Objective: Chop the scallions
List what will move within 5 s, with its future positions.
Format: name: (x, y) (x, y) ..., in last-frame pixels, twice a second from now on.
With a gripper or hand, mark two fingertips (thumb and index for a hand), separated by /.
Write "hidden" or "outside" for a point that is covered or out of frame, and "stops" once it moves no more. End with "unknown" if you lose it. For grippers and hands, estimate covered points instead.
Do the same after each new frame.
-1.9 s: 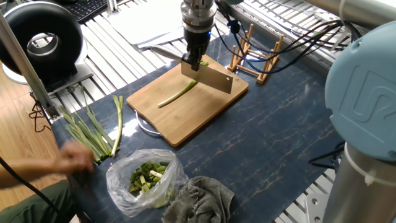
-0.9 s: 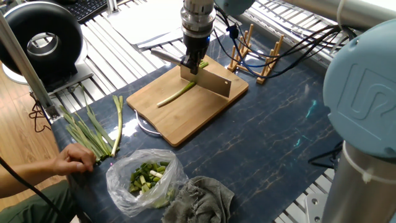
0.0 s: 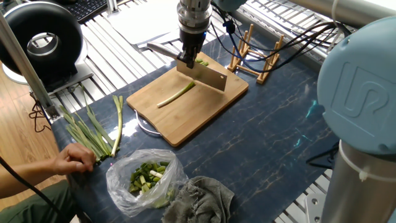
steel cleaver: (194, 70) (194, 74) (196, 78) (196, 81) (195, 81) (190, 76) (188, 76) (190, 81) (190, 84) (187, 82) (184, 80)
scallion stalk: (177, 95) (176, 96) (176, 96) (176, 96) (174, 97) (173, 97) (171, 97) (171, 97) (171, 98) (168, 95) (165, 93)
human hand: (85, 168)/(92, 169) (85, 169)/(92, 170) (85, 169)/(92, 170) (85, 169)/(92, 170) (85, 169)/(92, 170) (85, 169)/(92, 170) (85, 169)/(92, 170) (85, 169)/(92, 170) (85, 170)/(92, 170) (85, 170)/(92, 170) (90, 162)/(96, 161)
gripper: (189, 67)/(190, 67) (189, 71)/(189, 71) (192, 75)/(192, 75) (192, 77)/(192, 77) (187, 76)/(187, 75) (183, 67)/(184, 67) (183, 71)/(183, 71) (185, 78)/(186, 78) (185, 81)/(186, 81) (183, 81)/(183, 80) (181, 75)/(181, 74)

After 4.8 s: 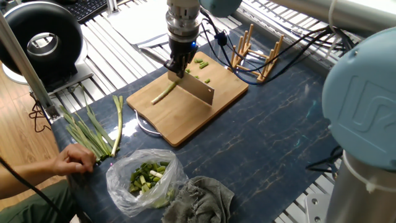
steel cleaver: (184, 80) (184, 79) (185, 78) (188, 76) (191, 75) (194, 74) (191, 75) (191, 78) (192, 81) (191, 81) (192, 77)
scallion stalk: (165, 93) (166, 92) (166, 91) (171, 92) (177, 94) (183, 95) stops
human hand: (85, 170)/(92, 170) (105, 138)/(109, 133) (146, 107)/(147, 101) (161, 103)/(161, 98) (168, 104)/(166, 98) (175, 104)/(172, 99) (173, 104)/(169, 98) (141, 123)/(140, 117) (85, 162)/(90, 159) (81, 166)/(89, 164) (81, 166)/(88, 164)
gripper: (181, 76)/(181, 75) (181, 74)/(182, 73) (181, 77)/(181, 77) (184, 75)/(184, 75) (192, 70)/(193, 70) (191, 70)/(191, 69) (186, 71)/(187, 71) (186, 75)/(186, 75) (188, 77)/(188, 77) (186, 77)/(187, 77) (186, 72)/(187, 72)

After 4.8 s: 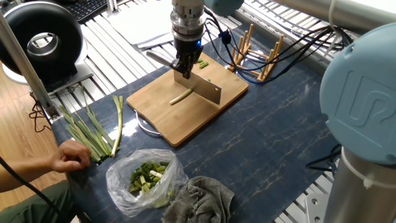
steel cleaver: (191, 81) (194, 71) (192, 75) (190, 81) (188, 83) (187, 84) (186, 81) (185, 79) (187, 76) (186, 79) (187, 81)
gripper: (185, 75)/(185, 75) (189, 69)/(190, 68) (188, 71)/(188, 71) (184, 77)/(185, 77) (183, 79)/(183, 79) (182, 79)/(183, 79) (182, 77)/(183, 77) (183, 75)/(183, 75) (183, 72)/(183, 72) (181, 74)/(181, 74) (181, 77)/(182, 76)

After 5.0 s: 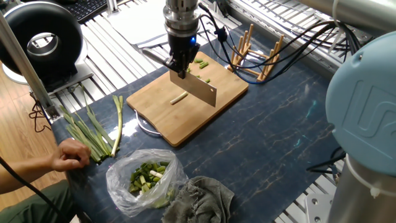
steel cleaver: (187, 81) (185, 83) (184, 85) (183, 85) (180, 85) (178, 84) (182, 79) (183, 78) (179, 79) (176, 81) (175, 82)
human hand: (81, 165)/(88, 164) (81, 165)/(88, 164) (81, 165)/(88, 164) (81, 165)/(88, 164) (81, 165)/(88, 164) (81, 165)/(88, 164) (81, 165)/(88, 164) (81, 165)/(88, 164) (80, 163)/(86, 163) (76, 158)/(81, 163) (75, 156)/(79, 162)
gripper: (181, 77)/(182, 77) (180, 79)/(181, 79) (179, 81)/(179, 80) (177, 81)/(178, 81) (174, 79)/(175, 79) (172, 78)/(173, 78) (176, 77)/(176, 77) (179, 72)/(180, 72) (173, 74)/(174, 74) (170, 76)/(170, 76) (169, 77)/(169, 77)

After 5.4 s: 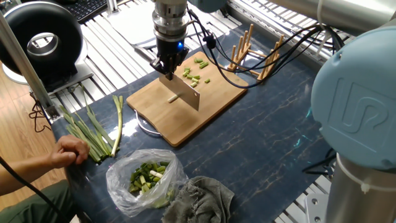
steel cleaver: (174, 84) (174, 86) (174, 85) (179, 76) (174, 81) (171, 85) (170, 87) (169, 88) (171, 83) (186, 62) (209, 45)
gripper: (169, 78)/(169, 78) (169, 80)/(169, 80) (168, 78)/(169, 77) (176, 68)/(176, 68) (169, 75)/(170, 75) (166, 79)/(166, 79) (165, 81)/(166, 81) (165, 82)/(165, 81) (164, 80)/(164, 80) (177, 62)/(177, 62) (202, 43)/(202, 43)

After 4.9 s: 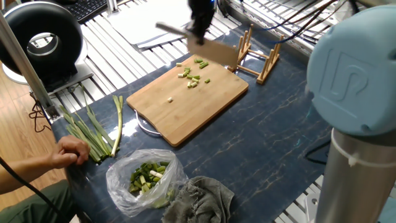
steel cleaver: (204, 47) (230, 38) (251, 31) (253, 40) (250, 46) (247, 53) (245, 57) (242, 59) (242, 59) (244, 56) (246, 56)
human hand: (77, 157)/(80, 163) (77, 157)/(80, 163) (77, 157)/(80, 163) (77, 157)/(80, 163) (77, 158)/(81, 163) (78, 158)/(81, 163) (83, 163)/(87, 162) (89, 167)/(92, 164) (108, 158)/(110, 154) (126, 143)/(128, 138) (118, 145)/(121, 139)
gripper: (199, 45)/(199, 45) (233, 26)/(234, 26) (245, 30)/(246, 30) (247, 39)/(247, 38) (244, 46)/(244, 46) (242, 53)/(242, 52) (238, 59)/(243, 51) (236, 61)/(241, 51) (234, 62)/(239, 52) (235, 62)/(240, 52) (242, 61)/(247, 49)

